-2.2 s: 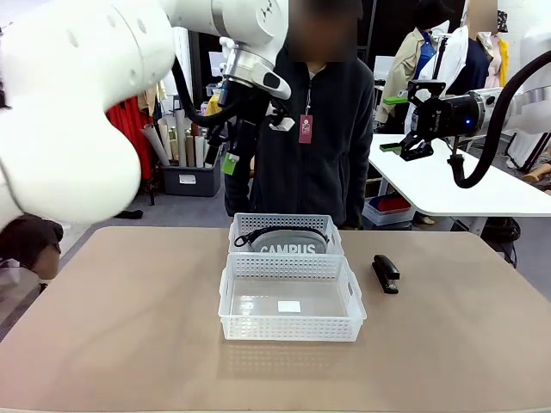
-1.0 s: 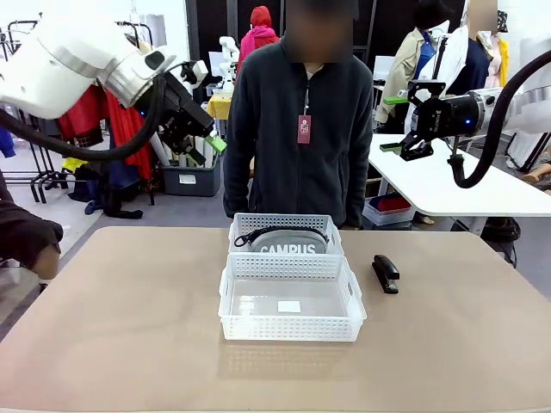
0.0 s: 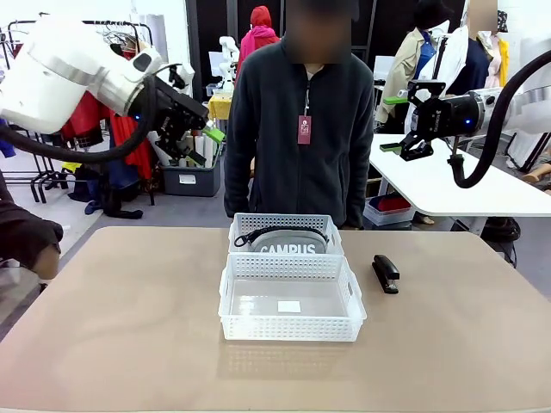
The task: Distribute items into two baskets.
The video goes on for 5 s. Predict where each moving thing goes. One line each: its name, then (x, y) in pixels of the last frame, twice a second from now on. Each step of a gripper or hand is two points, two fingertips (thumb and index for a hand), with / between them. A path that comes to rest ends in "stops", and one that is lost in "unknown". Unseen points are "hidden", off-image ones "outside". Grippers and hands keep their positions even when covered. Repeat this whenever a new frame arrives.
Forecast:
hand on the right: outside outside outside outside outside (367, 177)/(376, 181) (373, 200)/(393, 206) (371, 213)/(389, 241) (373, 211)/(388, 238) (366, 211)/(381, 239) (362, 212)/(380, 241)
robot's left gripper: (220, 138)/(205, 160) (198, 100)/(192, 142) (190, 95)/(191, 139) stops
robot's right gripper: (382, 146)/(386, 101) (382, 146)/(386, 101) (382, 146)/(386, 101) (382, 146)/(386, 101) (382, 146)/(386, 101) (382, 146)/(386, 101) (382, 146)/(386, 101) (382, 146)/(386, 101) (382, 146)/(386, 101) (382, 146)/(386, 102) (401, 170)/(387, 135)

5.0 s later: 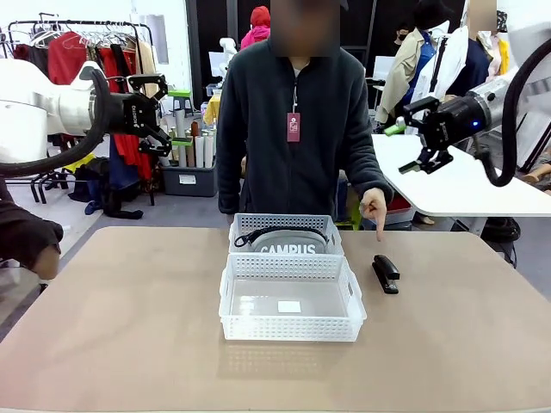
robot's right gripper: (401, 170)/(387, 135) (431, 180)/(399, 171) (451, 192)/(416, 193) (452, 189)/(417, 191) (452, 189)/(417, 191) (452, 190)/(416, 191) (437, 204)/(404, 207) (426, 223)/(396, 226) (415, 250)/(384, 252) (408, 264)/(375, 264) (405, 269)/(373, 268)

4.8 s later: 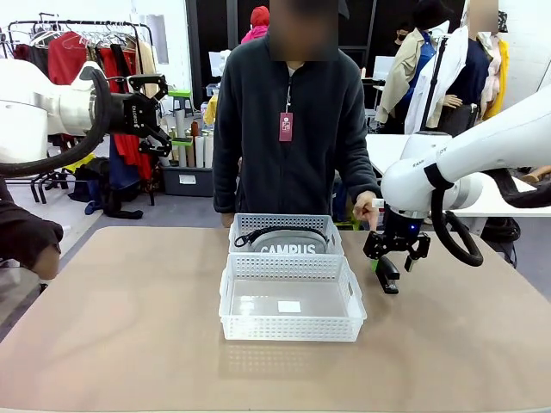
black stapler: (386, 274) (386, 274) (389, 269) (394, 258) (404, 218) (415, 178) (420, 158) (421, 151) (421, 143) stops
hand on the right: (356, 213)/(373, 238) (356, 213)/(374, 238) (353, 209)/(367, 234) (350, 206)/(362, 230) outside outside outside outside (349, 174)/(356, 175) (335, 190)/(342, 205) (313, 217)/(318, 255)
robot's right gripper: (406, 270)/(373, 269) (402, 268)/(377, 268) (396, 270)/(385, 270) (401, 257)/(390, 257) (419, 223)/(407, 222) (429, 172)/(416, 172) (433, 138)/(420, 137) (434, 134)/(421, 132) stops

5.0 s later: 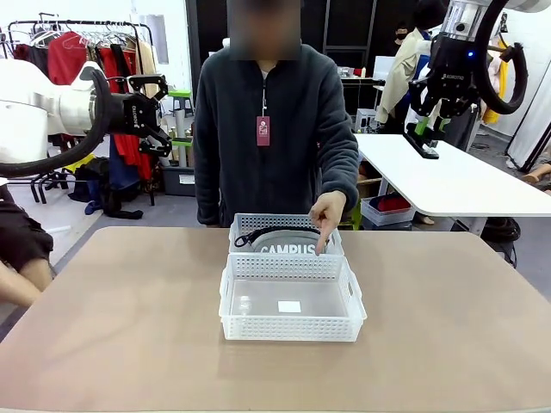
black stapler: (422, 140) (422, 140) (414, 142) (396, 156) (366, 184) (342, 207) (331, 218) (314, 243) (295, 272) (289, 291) (292, 298)
hand on the right: (313, 217)/(318, 255) (317, 214)/(320, 250) (318, 213)/(321, 250) (319, 215)/(323, 251) (321, 216)/(325, 250) (322, 218)/(325, 250) (320, 220)/(322, 253) (318, 221)/(322, 254) (320, 224)/(324, 256) stops
robot's right gripper: (434, 134)/(420, 132) (434, 134)/(420, 132) (430, 135)/(417, 133) (406, 144)/(398, 145) (375, 174)/(374, 179) (341, 201)/(342, 209) (341, 203)/(342, 211) (315, 240)/(318, 249) (298, 262)/(300, 271) (291, 285)/(292, 295) (295, 291)/(296, 301)

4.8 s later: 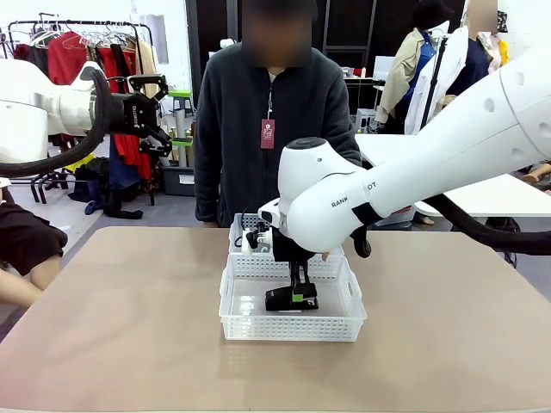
robot's right gripper: (294, 290)/(295, 299) (296, 289)/(297, 301) (296, 277)/(298, 301) (293, 274)/(292, 300) (293, 274)/(291, 299) (294, 271)/(289, 294) (320, 237)/(309, 244) (343, 201)/(331, 184) (344, 197)/(332, 178) (345, 185)/(332, 158) (361, 134)/(355, 93)

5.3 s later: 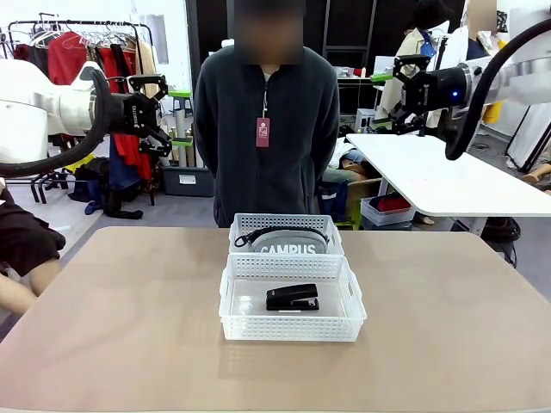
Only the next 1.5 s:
robot's right gripper: (373, 121)/(373, 79) (379, 135)/(381, 95) stops

